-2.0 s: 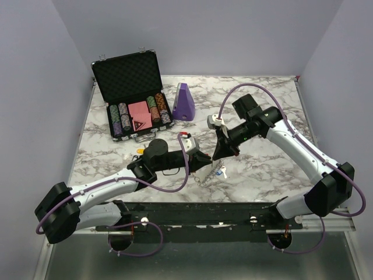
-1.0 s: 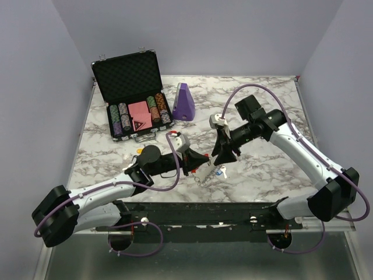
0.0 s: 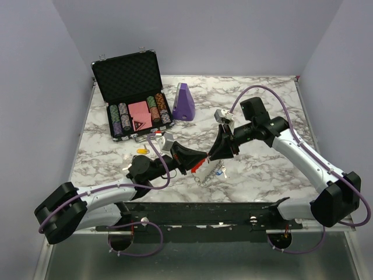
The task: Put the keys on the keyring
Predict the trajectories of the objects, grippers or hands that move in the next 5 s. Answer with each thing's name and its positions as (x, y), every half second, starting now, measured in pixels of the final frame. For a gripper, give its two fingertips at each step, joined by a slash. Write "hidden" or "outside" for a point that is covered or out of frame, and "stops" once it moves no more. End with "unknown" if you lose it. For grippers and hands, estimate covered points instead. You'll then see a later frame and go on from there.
key with black head: (208, 157) (208, 157) (210, 157) (219, 155) (236, 154) (267, 159) (268, 158) (261, 154) (258, 153) stops
robot's left gripper: (207, 153)/(207, 153) (208, 152)/(208, 152) (202, 149)/(207, 158) (200, 151)/(207, 164) (177, 141)/(189, 158) (165, 147)/(178, 164) stops
robot's right gripper: (210, 158)/(208, 155) (209, 156)/(209, 156) (210, 155)/(210, 155) (213, 156)/(213, 156) (238, 148)/(238, 148) (271, 159)/(271, 159) (267, 155)/(267, 155) (260, 151)/(260, 151) (256, 150)/(256, 150) (256, 147)/(256, 147) (254, 143)/(255, 142)

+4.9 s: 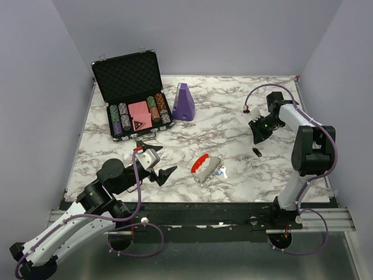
metal keyring holder with red handle: (206, 169) (206, 169) (206, 169) (206, 169) (206, 169) (206, 169) (206, 169) (206, 169) (205, 162) (211, 166) (214, 169)
key with blue tag: (222, 172) (222, 172) (222, 172) (222, 172) (222, 172) (222, 172) (222, 172) (222, 172) (220, 159) (211, 163) (209, 164)
robot's left gripper: (164, 148)/(177, 166) (165, 148)/(178, 166) (182, 164)/(195, 172) (185, 166)/(198, 171) (183, 162)/(196, 167) (181, 164)/(194, 169) (180, 164)/(193, 169) (180, 164)/(193, 168) (182, 157)/(192, 167) (186, 144)/(194, 159) (202, 153)/(204, 163)
robot's right gripper: (255, 143)/(256, 142) (243, 140)/(247, 137) (225, 160)/(226, 146) (220, 151)/(226, 148) (220, 151)/(226, 151) (220, 154)/(225, 154) (218, 156)/(222, 157) (220, 156)/(220, 156) (217, 146)/(217, 146) (214, 140)/(214, 140) (216, 148)/(216, 148)

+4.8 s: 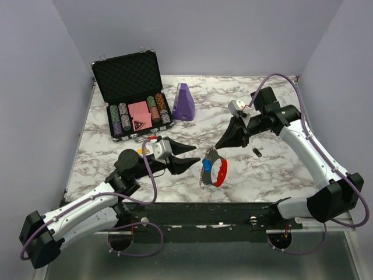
metal keyring holder with red handle: (214, 169) (214, 168) (213, 165) (215, 162) (213, 166) (213, 165) (213, 165) (209, 169) (207, 171) stops
key with blue tag: (206, 166) (213, 162) hidden (208, 148) hidden hidden hidden hidden hidden hidden hidden
robot's left gripper: (196, 147)/(200, 157) (205, 155)/(207, 163) (208, 153)/(211, 160) (213, 151)/(214, 154) (214, 151)/(215, 152) (215, 152)/(215, 152) (210, 154)/(210, 154) (209, 155)/(209, 155) (209, 158)/(209, 158) (208, 156)/(208, 156) (206, 158)/(206, 158)
robot's right gripper: (216, 146)/(216, 146) (216, 149)/(216, 149) (216, 151)/(216, 151) (216, 152)/(216, 152) (216, 152)/(216, 152) (216, 152)/(216, 152) (219, 157)/(214, 148) (216, 159)/(212, 150) (209, 157)/(208, 154) (207, 154)/(207, 154) (206, 156)/(206, 156)

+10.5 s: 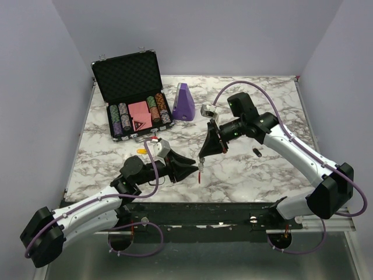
robot's left gripper: (196, 161)/(198, 167) (198, 158)/(200, 162) (200, 159)/(200, 159) (199, 157)/(199, 157) (198, 162)/(198, 162) (199, 162)/(199, 162) stops
robot's right gripper: (199, 155)/(199, 155) (199, 156)/(199, 156) (200, 157)/(200, 157) (203, 161)/(201, 152) (203, 159)/(201, 151) (200, 163)/(199, 156) (199, 163)/(198, 158) (199, 163)/(198, 158) (203, 164)/(200, 155) (202, 165)/(200, 159) (200, 161)/(200, 161)

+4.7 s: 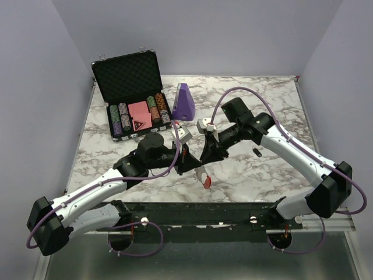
metal keyring holder with red handle: (203, 176) (200, 176) (195, 177) (193, 175) (195, 174) (195, 173) (195, 173) (194, 170) stops
key with blue tag: hidden hidden hidden (205, 170) (216, 170) (216, 170) hidden hidden (200, 174) (203, 174) (205, 174)
robot's left gripper: (202, 164)/(202, 164) (200, 165)/(200, 165) (194, 165)/(194, 165) (191, 162)/(191, 162) (185, 166)/(192, 176) (178, 160)/(191, 171) (177, 160)/(190, 171) (177, 161)/(189, 171) (186, 164)/(194, 176) (191, 164)/(196, 178) (199, 160)/(202, 169)
robot's right gripper: (201, 163)/(200, 160) (199, 162)/(199, 162) (194, 163)/(194, 163) (196, 154)/(196, 152) (213, 172)/(213, 161) (219, 183)/(212, 173) (213, 184)/(208, 179) (209, 179)/(209, 179) (203, 169)/(203, 169) (202, 167)/(202, 167) (202, 165)/(202, 165)

